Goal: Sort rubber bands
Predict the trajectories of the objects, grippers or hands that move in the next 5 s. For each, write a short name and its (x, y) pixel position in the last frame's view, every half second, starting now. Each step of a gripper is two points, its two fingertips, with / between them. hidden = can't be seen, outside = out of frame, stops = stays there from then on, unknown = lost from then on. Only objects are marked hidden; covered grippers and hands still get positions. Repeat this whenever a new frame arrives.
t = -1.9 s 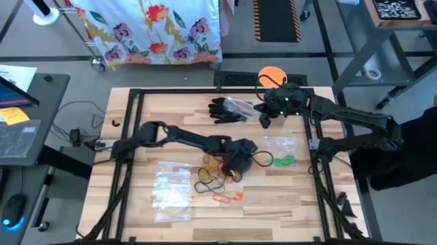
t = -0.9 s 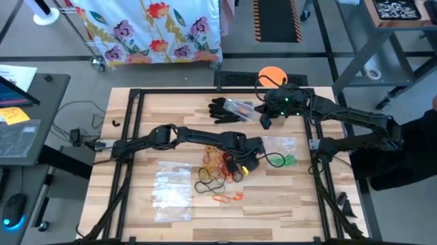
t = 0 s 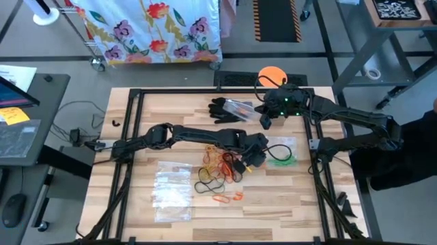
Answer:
clear zip bag with orange bands: (240, 110) (241, 111) (241, 112) (241, 112) (240, 113) (240, 111) (239, 109) (240, 107) (239, 111) (236, 111) (231, 108)
orange rubber band: (255, 163) (255, 163) (255, 163) (255, 163) (255, 163) (255, 162) (255, 161) (250, 160) (234, 145) (236, 131) (231, 125)
robot's left gripper: (260, 157)/(258, 160) (262, 163)/(257, 169) (254, 164)/(252, 168) (248, 159)/(248, 159) (251, 159)/(249, 160) (255, 154)/(250, 159) (250, 157)/(248, 159) (241, 158)/(241, 158) (223, 148)/(223, 148) (234, 123)/(234, 123) (227, 115)/(227, 115)
robot's right gripper: (255, 109)/(255, 109) (256, 111)/(256, 111) (255, 110)/(255, 110) (254, 113)/(254, 113) (254, 112)/(254, 112) (258, 109)/(258, 109) (256, 108)/(256, 108) (257, 105)/(257, 105) (255, 108)/(255, 108) (235, 120)/(235, 120) (233, 119)/(233, 119)

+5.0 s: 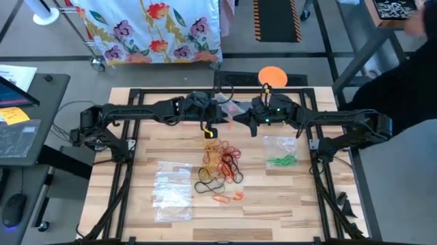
orange rubber band: (231, 125) (227, 120) (227, 120) (229, 118) (232, 116) (233, 115) (233, 114) (232, 116) stops
orange rubber band: (216, 163) (216, 163) (216, 163) (216, 163) (216, 163) (216, 163) (216, 163) hidden hidden (218, 161) (223, 143)
robot's left gripper: (227, 115)/(227, 115) (220, 116)/(220, 116) (224, 118)/(224, 122) (223, 109)/(224, 115) (201, 105)/(203, 111) (207, 135)/(208, 140) (218, 162)/(217, 167) (220, 169)/(218, 173) (220, 168)/(218, 171) (222, 166)/(222, 166) (224, 138)/(224, 138)
robot's right gripper: (233, 119)/(233, 119) (232, 123)/(232, 123) (232, 122)/(232, 122) (234, 116)/(234, 116) (241, 114)/(241, 114) (243, 111)/(243, 111) (242, 112)/(242, 112) stops

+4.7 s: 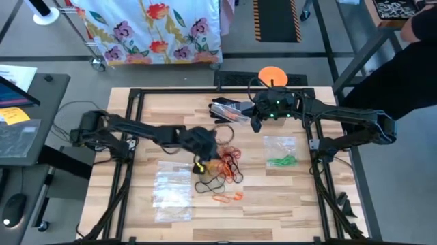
clear zip bag with orange bands: (230, 113) (227, 114) (231, 112) (232, 111) (232, 110) (232, 108) (227, 103) (228, 112) stops
orange rubber band: (231, 116) (228, 117) hidden hidden hidden (233, 111) (230, 107) (225, 118) (228, 116) stops
orange rubber band: (218, 161) (227, 131) (234, 124) (233, 120) (233, 117) (232, 113) (230, 108) (225, 118) (228, 116) stops
robot's left gripper: (221, 158)/(221, 158) (227, 124)/(227, 124) (234, 119)/(234, 119) (231, 114)/(231, 114) (227, 108)/(227, 108) (229, 110)/(229, 113) (221, 104)/(223, 109) (207, 130)/(207, 136) (216, 163)/(214, 168) (218, 161)/(216, 166) (218, 161)/(218, 162)
robot's right gripper: (242, 113)/(242, 113) (238, 117)/(238, 117) (236, 117)/(236, 117) (234, 116)/(234, 116) (233, 120)/(233, 120) (233, 120)/(233, 120) (235, 114)/(235, 114) (239, 111)/(239, 111) stops

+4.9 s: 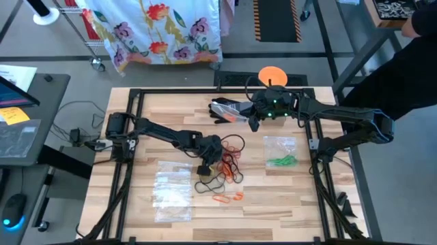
clear zip bag with orange bands: (229, 112) (229, 112) (229, 113) (229, 113) (229, 114) (229, 115) (231, 115) (233, 115) (233, 129) (234, 143) (234, 151)
orange rubber band: (230, 118) (230, 118) (230, 118) (231, 119) (231, 120) (231, 120) (231, 120) (231, 120) (235, 131) (238, 141) (240, 147)
orange rubber band: (230, 118) (230, 118) (230, 118) (231, 119) (231, 120) (231, 120) (231, 120) (231, 120) (235, 131) (238, 141) (240, 147)
orange rubber band: hidden (213, 157) (193, 146) (191, 146) (193, 144) (197, 140) (211, 130) (233, 114) (236, 127) (239, 139) (240, 147)
robot's left gripper: (217, 161)/(217, 161) (217, 153)/(217, 153) (189, 141)/(189, 142) (187, 135)/(187, 140) (187, 143)/(188, 147) (191, 140)/(191, 140) (215, 118)/(215, 118) (234, 108)/(234, 108) (233, 114)/(233, 114) (227, 115)/(227, 115) (204, 129)/(204, 129)
robot's right gripper: (240, 113)/(240, 113) (240, 114)/(240, 114) (240, 114)/(240, 114) (241, 114)/(241, 114) (241, 115)/(241, 115) (240, 115)/(240, 115) (240, 116)/(240, 116) (239, 115)/(239, 115) (237, 113)/(237, 113) (241, 116)/(241, 116) (235, 143)/(235, 143)

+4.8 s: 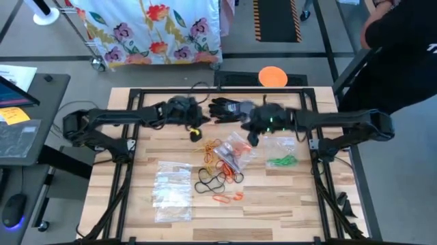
clear zip bag with orange bands: (234, 151) (234, 151) (234, 151) (234, 150) (234, 150) (236, 148) (237, 145) (233, 144) (227, 143) (222, 141) (222, 136)
orange rubber band: (240, 147) (239, 147) (239, 146) (238, 146) (239, 146) (240, 143) (241, 141) (233, 143) (223, 146) (219, 147) (221, 139)
orange rubber band: (240, 147) (239, 147) (239, 146) (238, 146) (239, 146) (240, 143) (241, 141) (233, 143) (223, 146) (219, 147) (221, 139)
orange rubber band: (240, 147) (239, 147) (239, 146) (238, 146) (239, 146) (240, 143) (241, 141) (233, 143) (223, 146) (219, 147) (221, 139)
robot's left gripper: (210, 121)/(210, 121) (204, 151)/(204, 151) (203, 154)/(203, 154) (203, 155)/(203, 155) (203, 155)/(203, 155) (203, 155)/(203, 155) (202, 156)/(202, 156) (204, 154)/(204, 154) (216, 144)/(216, 144) (229, 139)/(229, 139) (228, 141)/(228, 141)
robot's right gripper: (240, 129)/(240, 129) (225, 158)/(225, 154) (222, 167)/(227, 158) (225, 165)/(229, 158) (226, 163)/(230, 156) (231, 164)/(236, 158) (242, 152)/(242, 151) (236, 146)/(236, 146) (227, 145)/(227, 145) (226, 146)/(226, 146) (227, 138)/(227, 138)

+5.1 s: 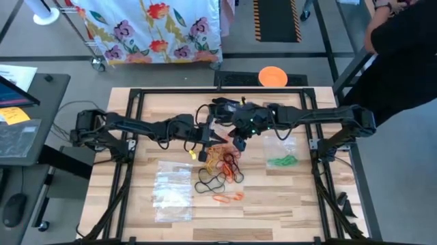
orange rubber band: (222, 137) (222, 141) (223, 145) (221, 145) (219, 143) (217, 142) (218, 142) (221, 144) (226, 142) (231, 139) (233, 139)
orange rubber band: (222, 137) (222, 141) (223, 145) (221, 145) (219, 143) (217, 142) (218, 142) (221, 144) (226, 142) (231, 139) (233, 139)
orange rubber band: (222, 137) (222, 141) (223, 145) (221, 145) (219, 143) (217, 142) (218, 142) (221, 144) (226, 142) (231, 139) (233, 139)
robot's left gripper: (227, 142)/(227, 142) (228, 137)/(228, 137) (227, 138)/(227, 138) (225, 135)/(225, 135) (222, 136)/(222, 136) (221, 131)/(221, 131) (221, 133)/(222, 134) (221, 131)/(222, 133) (212, 128)/(212, 131) (201, 137)/(199, 141) (202, 138)/(201, 142)
robot's right gripper: (228, 135)/(228, 135) (229, 140)/(229, 140) (228, 140)/(228, 140) (226, 143)/(226, 143) (224, 147)/(224, 147) (223, 147)/(223, 147) (226, 144)/(226, 144) (227, 147)/(227, 147) (231, 142)/(231, 142) (240, 139)/(240, 139) (243, 134)/(243, 134)

